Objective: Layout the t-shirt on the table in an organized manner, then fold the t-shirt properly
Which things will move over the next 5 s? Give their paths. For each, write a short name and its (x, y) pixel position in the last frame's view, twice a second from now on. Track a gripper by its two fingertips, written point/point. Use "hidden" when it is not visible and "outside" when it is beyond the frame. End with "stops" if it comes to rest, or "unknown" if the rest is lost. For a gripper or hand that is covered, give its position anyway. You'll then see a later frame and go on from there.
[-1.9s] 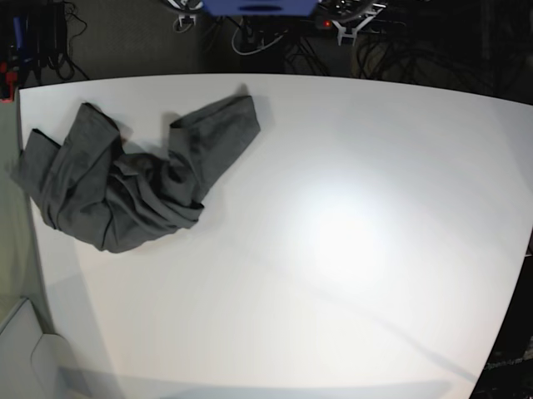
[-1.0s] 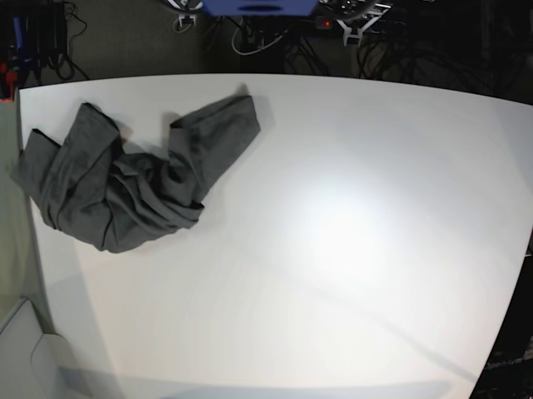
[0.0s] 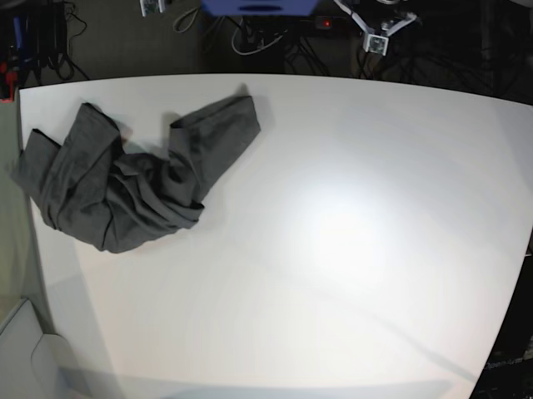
robot's left gripper: (361, 35)/(361, 35) (359, 43)/(358, 43) (376, 60)/(376, 60) (383, 76)/(383, 76) (386, 86)/(380, 86) (389, 94)/(373, 92) stops
robot's right gripper: (169, 3)/(168, 3) (160, 27)/(159, 28) (118, 67)/(116, 67) (90, 110)/(80, 113) (75, 123)/(66, 125) (77, 121)/(68, 122) (82, 127)/(66, 131) (97, 116)/(75, 121) (92, 120)/(87, 121) (57, 170)/(55, 170) (4, 216)/(2, 217)

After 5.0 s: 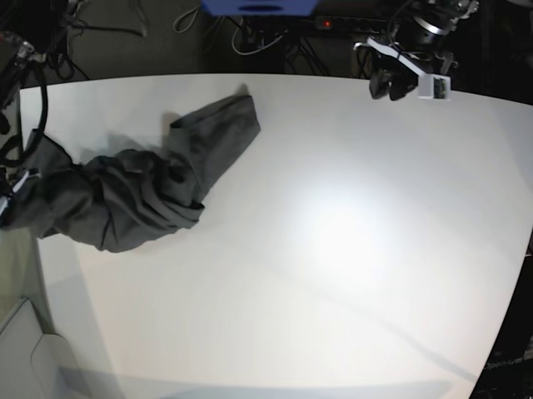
dark grey t-shirt: (132, 183) (125, 188) (121, 204) (135, 199) (138, 199) (139, 199) (139, 199) (142, 201) (165, 206) (233, 185) (239, 187)
robot's left gripper: (388, 98)/(372, 96) (388, 108)/(372, 106) (388, 111)/(372, 108) (388, 110)/(372, 107) (388, 109)/(372, 107) (388, 110)/(372, 108) (388, 109)/(372, 107) (389, 101)/(373, 98) (389, 84)/(374, 81) (388, 77)/(373, 75) (387, 79)/(371, 76)
robot's right gripper: (4, 216)/(2, 217) outside (59, 344)/(57, 344) (187, 269)/(183, 273) (208, 244)/(189, 263) (152, 176)/(132, 189) (160, 171)/(140, 185) (136, 195)/(134, 196) (205, 272)/(204, 274) (327, 166)/(325, 170) (333, 162)/(321, 186)

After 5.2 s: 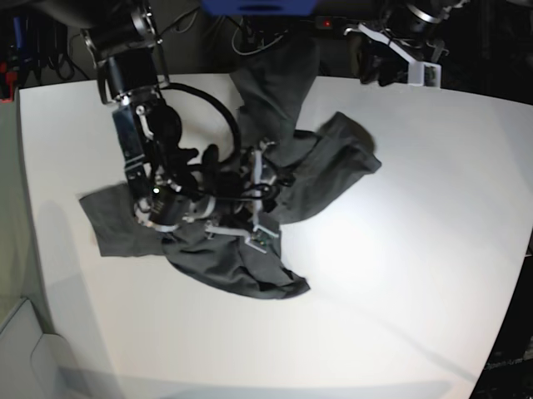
dark grey t-shirt: (242, 188) (242, 188) (242, 188) (242, 188) (242, 188) (245, 190) (277, 190) (296, 189) (293, 189) (290, 190) (284, 190)
robot's left gripper: (377, 84)/(361, 82) (383, 132)/(367, 129) (368, 144)/(352, 143) (363, 139)/(348, 139) (355, 142)/(340, 143) (349, 182)/(347, 182) (444, 192)/(443, 192) (435, 161)/(434, 162) (434, 156)/(433, 157) stops
robot's right gripper: (292, 180)/(277, 201) (245, 175)/(228, 194) (244, 172)/(227, 191) (240, 172)/(223, 190) (240, 172)/(223, 190) (240, 168)/(223, 187) (228, 192)/(210, 211) (246, 217)/(227, 235) (240, 246)/(222, 260) (224, 239)/(207, 252) (217, 235)/(200, 247)

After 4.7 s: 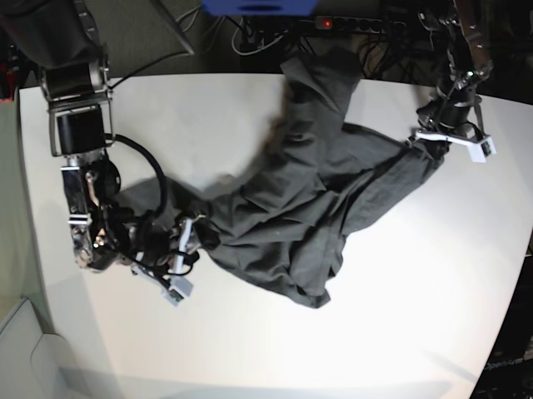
dark grey t-shirt: (288, 190) (281, 190) (274, 190) (268, 189) (268, 189) (268, 188) (267, 188) (261, 190) (261, 190) (261, 190) (257, 192)
robot's right gripper: (218, 242)/(201, 256) (215, 222)/(198, 233) (179, 231)/(177, 232) (138, 284)/(136, 284) (129, 256)/(127, 257) (114, 232)/(94, 233) (198, 239)/(175, 254) (238, 201)/(215, 215) (237, 193)/(213, 200) (247, 189)/(222, 204) (228, 200)/(224, 202)

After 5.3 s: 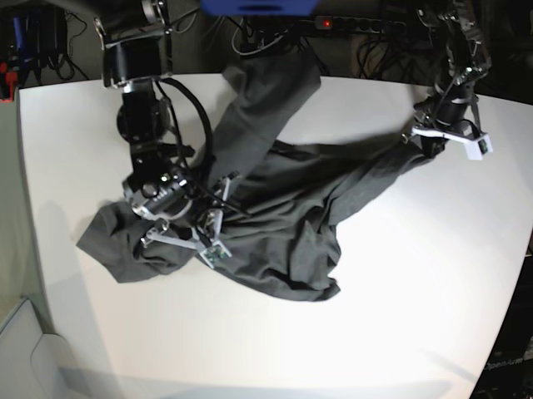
dark grey t-shirt: (255, 193) (253, 197) (248, 196) (247, 195) (247, 195) (245, 195) (243, 195) (243, 196) (252, 198) (273, 200) (295, 216)
robot's left gripper: (432, 154)/(431, 154) (451, 178)/(450, 178) (494, 199)/(494, 199) (405, 195)/(398, 198) (378, 193)/(348, 201) (341, 191)/(338, 192) (342, 265)/(341, 265) (328, 306)/(327, 306) (327, 287)/(326, 287) (399, 300)/(399, 301) (358, 353)/(357, 353)
robot's right gripper: (214, 223)/(210, 226) (219, 214)/(216, 217) (208, 226)/(205, 229) (205, 206)/(196, 216) (201, 216)/(184, 235) (201, 208)/(184, 226) (185, 215)/(167, 232) (193, 207)/(175, 226) (259, 208)/(242, 229) (153, 226)/(134, 242) (124, 208)/(105, 222)

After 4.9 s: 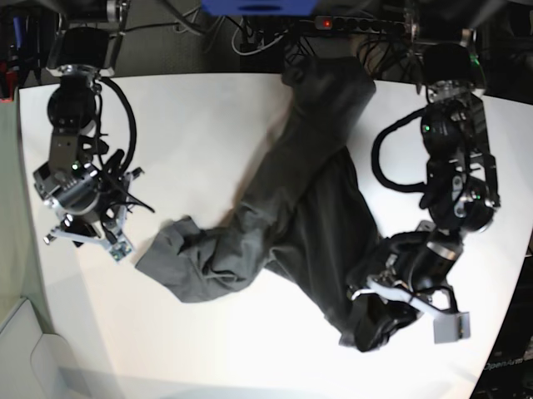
dark grey t-shirt: (293, 211) (302, 237) (312, 263) (325, 268) (325, 248) (325, 240) (326, 238) (326, 238) (326, 238) (325, 237) (273, 229)
robot's left gripper: (364, 344)/(363, 344) outside outside outside (432, 335)/(432, 335) (435, 257)/(434, 257) (437, 223)/(414, 224) (491, 209)/(468, 216) (512, 196)/(489, 204) (531, 181)/(511, 191) outside/(520, 194)
robot's right gripper: (122, 218)/(102, 232) (125, 196)/(106, 209) (133, 195)/(114, 208) (146, 197)/(127, 210) (159, 206)/(139, 218) (181, 212)/(162, 224) (211, 224)/(193, 238) (221, 229)/(203, 242) (234, 231)/(217, 244) (233, 225)/(217, 237) (133, 241)/(120, 250)

